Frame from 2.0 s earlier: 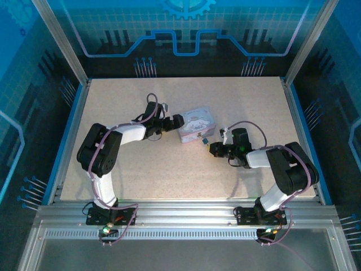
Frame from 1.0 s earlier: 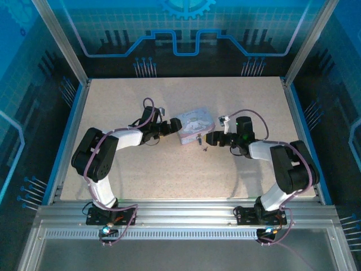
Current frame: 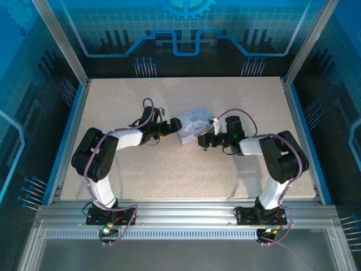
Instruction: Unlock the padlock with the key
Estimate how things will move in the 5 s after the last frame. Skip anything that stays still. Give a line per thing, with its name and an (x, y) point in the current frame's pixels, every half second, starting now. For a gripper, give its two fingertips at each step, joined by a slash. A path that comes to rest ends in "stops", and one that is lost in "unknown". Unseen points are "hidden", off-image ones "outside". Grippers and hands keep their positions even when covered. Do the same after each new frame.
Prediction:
robot's right gripper: (196, 139)/(203, 137) (195, 140)/(200, 138) (196, 141)/(199, 140) (197, 142)/(199, 142) (199, 143)/(199, 143) (201, 142)/(201, 142) (202, 141)/(202, 141) (203, 140)/(203, 140) (204, 140)/(204, 140) (203, 141)/(208, 141) (202, 145)/(206, 145)

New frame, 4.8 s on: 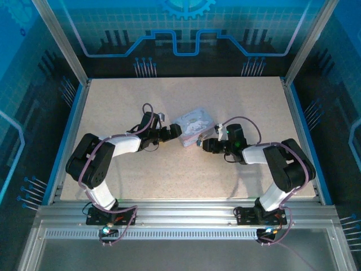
small blue padlock: (199, 142) (199, 142) (200, 141) (200, 141) (202, 138) (205, 136) (207, 135) (211, 141) (213, 148) (215, 157) (217, 156)
robot's left gripper: (165, 137)/(180, 132) (165, 137)/(180, 132) (165, 137)/(180, 132) (165, 138)/(180, 133) (167, 139)/(182, 134) (167, 139)/(182, 135) (168, 139)/(182, 135) (165, 139)/(180, 134) (162, 139)/(177, 133) (157, 133)/(172, 128) (141, 124)/(158, 120)
robot's right gripper: (202, 144)/(207, 144) (200, 143)/(204, 143) (201, 143)/(201, 143) (203, 141)/(203, 141) (205, 140)/(205, 140) (206, 137)/(206, 137) (212, 134)/(212, 134) (216, 136)/(216, 136) (216, 149)/(216, 149) (216, 157)/(216, 157) (223, 146)/(230, 147)

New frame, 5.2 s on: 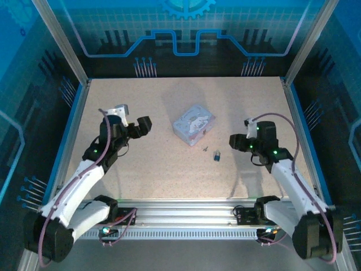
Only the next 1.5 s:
robot's left gripper: (129, 122)/(147, 119) (108, 133)/(129, 129) (112, 131)/(132, 129) (119, 130)/(137, 130)
robot's right gripper: (231, 138)/(240, 139) (245, 139)/(265, 140) (240, 130)/(259, 129) (232, 129)/(250, 126)

